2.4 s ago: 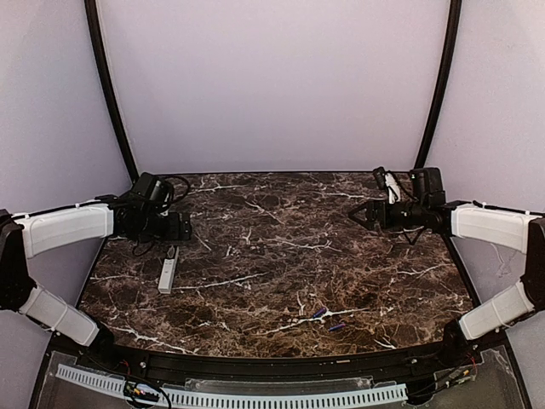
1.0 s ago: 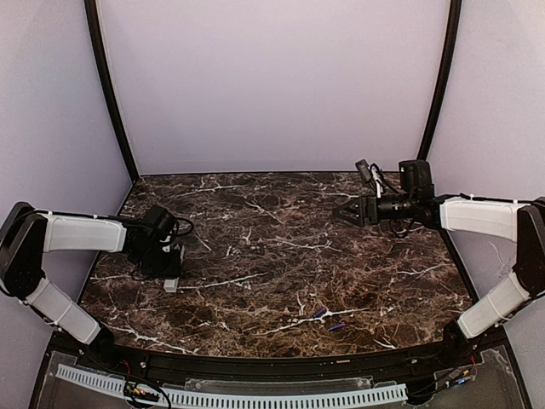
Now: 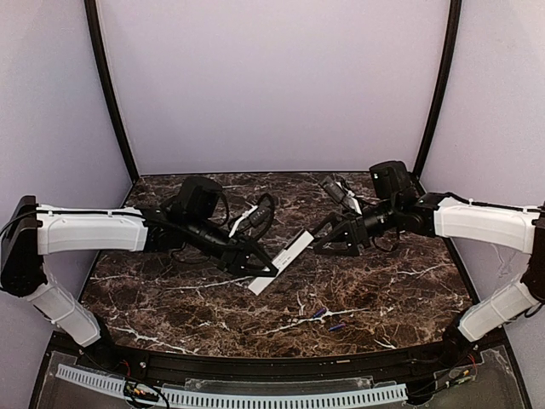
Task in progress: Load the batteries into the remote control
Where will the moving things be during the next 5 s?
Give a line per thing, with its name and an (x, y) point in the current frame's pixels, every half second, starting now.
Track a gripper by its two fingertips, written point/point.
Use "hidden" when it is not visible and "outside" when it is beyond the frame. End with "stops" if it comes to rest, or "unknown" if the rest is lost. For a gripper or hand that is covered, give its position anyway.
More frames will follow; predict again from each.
white remote control: (281, 262) (286, 271) (287, 274) (293, 258) (300, 249) (305, 253) (296, 247) (287, 242) (279, 236) (287, 249) (289, 250)
white battery cover: (282, 263) (286, 271) (287, 274) (293, 258) (300, 249) (305, 253) (297, 247) (289, 241) (281, 236) (289, 247) (291, 249)
robot's left gripper: (276, 269)/(276, 272) (282, 278)/(281, 282) (281, 277)/(281, 282) (253, 223)/(269, 252) (266, 235)/(280, 279) (282, 256)/(283, 286) (285, 249)/(285, 263) (284, 248)/(286, 261) (260, 236)/(263, 249) (272, 254)/(271, 264) (276, 256)/(274, 266)
robot's right gripper: (315, 251)/(308, 240) (306, 255)/(299, 248) (301, 255)/(299, 253) (311, 234)/(312, 236) (314, 237)/(317, 244) (316, 239)/(318, 248) (316, 240)/(317, 250) (321, 225)/(323, 244) (348, 212)/(348, 197) (328, 256)/(323, 232) (318, 257)/(312, 239)

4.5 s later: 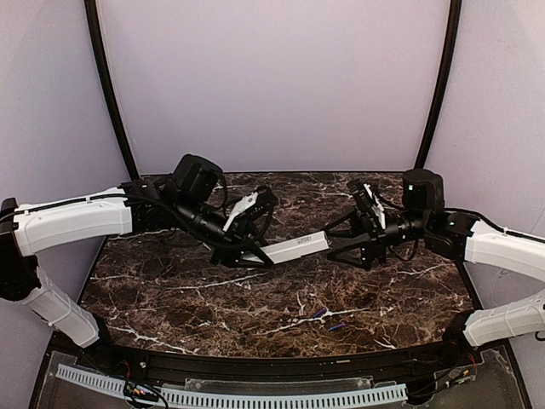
white remote control: (288, 250) (289, 251) (290, 250) (290, 252) (290, 254) (292, 244) (298, 232) (295, 237) (293, 235) (292, 233) (290, 212)
white battery cover: (290, 248) (291, 249) (291, 248) (291, 250) (290, 251) (293, 246) (301, 248) (305, 238) stops
robot's left gripper: (273, 255)/(271, 265) (276, 256)/(274, 265) (276, 253)/(275, 263) (276, 247)/(275, 265) (282, 241)/(281, 255) (280, 233)/(281, 249) (260, 217)/(263, 212) (255, 217)/(259, 229) (272, 248)/(271, 269) (274, 247)/(276, 258) (272, 222)/(278, 231)
robot's right gripper: (328, 257)/(322, 233) (318, 258)/(311, 240) (314, 254)/(311, 244) (314, 255)/(311, 245) (315, 258)/(312, 248) (317, 249)/(316, 239) (318, 239)/(319, 228) (316, 249)/(316, 237) (315, 258)/(312, 247) (316, 255)/(314, 229) (311, 213)/(321, 214)

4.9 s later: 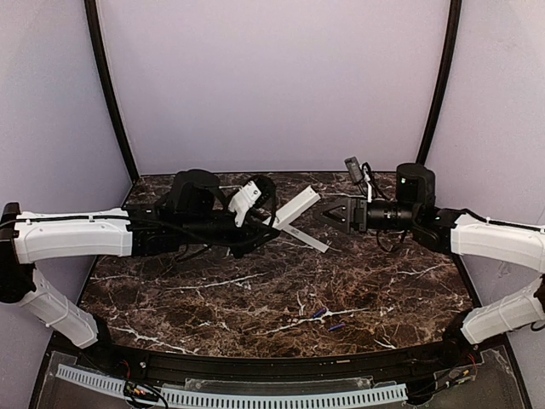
white remote control: (290, 212) (293, 214) (298, 217) (343, 214) (370, 220) (376, 226) (377, 229) (379, 231) stops
robot's left gripper: (272, 223)/(278, 233) (275, 224)/(283, 233) (277, 223)/(286, 233) (288, 240)/(299, 258) (304, 285)/(310, 295) (314, 296)/(319, 307) (327, 311)/(329, 320) (331, 312)/(333, 320) (319, 301)/(322, 310) (313, 305)/(318, 316) (313, 307)/(314, 311)
robot's right gripper: (314, 214)/(323, 212) (304, 195)/(311, 202) (304, 197)/(306, 201) (355, 195)/(357, 198) (385, 204)/(387, 206) (386, 211)/(388, 213) (388, 213)/(391, 216) (392, 215)/(394, 217) stops

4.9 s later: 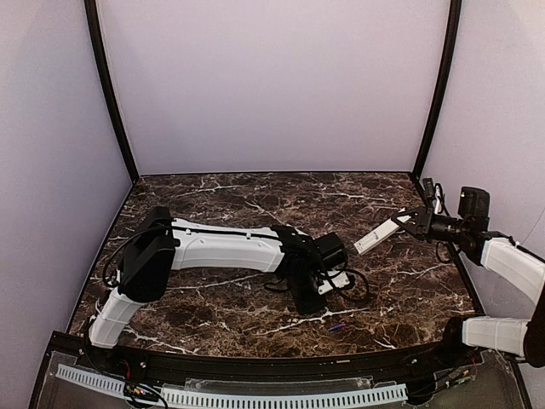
white remote control: (382, 232) (376, 250) (340, 270) (314, 279) (305, 279) (299, 280) (297, 281) (297, 283) (296, 285) (296, 287) (293, 288)
robot's left gripper: (313, 307)/(315, 311) (288, 298)/(290, 301) (289, 279)/(291, 282) (286, 286)/(289, 289) (281, 291)/(283, 294) (282, 293)/(285, 296) (281, 293)/(288, 300) (281, 281)/(294, 296) (269, 264)/(271, 290) (272, 293)/(266, 314) (278, 305)/(271, 320)
robot's right gripper: (393, 217)/(395, 219) (386, 235)/(387, 239) (349, 252)/(350, 256) (320, 260)/(321, 264) (308, 263)/(309, 267) (305, 265)/(306, 269) (304, 265)/(306, 269) (305, 265)/(306, 269) (304, 268)/(305, 272) (302, 268)/(302, 272) (300, 269)/(299, 273)

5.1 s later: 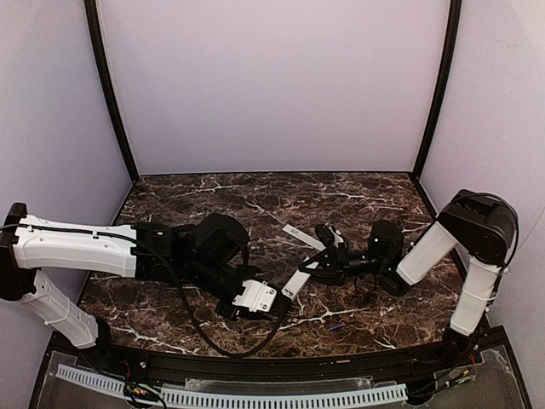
white remote control: (292, 288) (291, 289) (290, 289) (290, 289) (290, 286) (290, 285) (292, 276) (294, 275) (295, 275) (319, 263) (351, 247)
blue battery: hidden hidden hidden hidden hidden (279, 301) (283, 291) (286, 289) (286, 288) (309, 276) (339, 259)
robot's left gripper: (278, 306)/(272, 320) (281, 308)/(277, 317) (282, 307)/(279, 314) (283, 310)/(281, 315) (290, 308)/(289, 311) (294, 268)/(289, 294) (268, 240)/(278, 276) (277, 276)/(283, 299) (284, 278)/(289, 294) (278, 255)/(289, 281) (306, 286)/(312, 310)
robot's right gripper: (299, 269)/(299, 273) (298, 269)/(297, 274) (297, 270)/(297, 275) (296, 272)/(296, 277) (296, 267)/(295, 271) (297, 263)/(296, 267) (302, 252)/(300, 254) (301, 254)/(300, 255) (301, 253)/(300, 254) (324, 239)/(324, 241) (373, 218)/(374, 221)

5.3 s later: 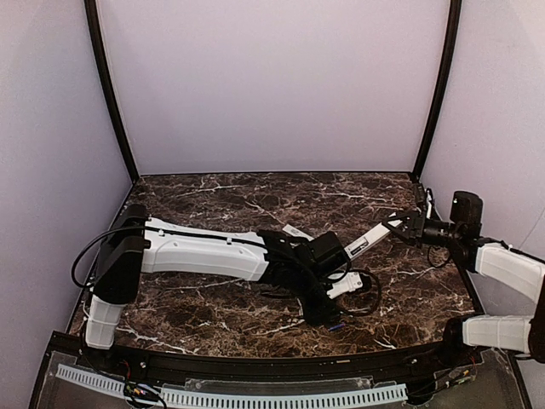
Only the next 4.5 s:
blue battery: (337, 326) hidden hidden hidden hidden hidden hidden hidden (223, 279) (223, 279)
robot's left gripper: (331, 305)/(336, 325) (333, 317)/(337, 335) (334, 328)/(335, 331) (281, 291)/(283, 293) (229, 247)/(232, 246) (218, 262)/(220, 260) (220, 279)/(225, 275) (219, 281)/(230, 270) (224, 232)/(254, 235) (227, 244)/(232, 277)

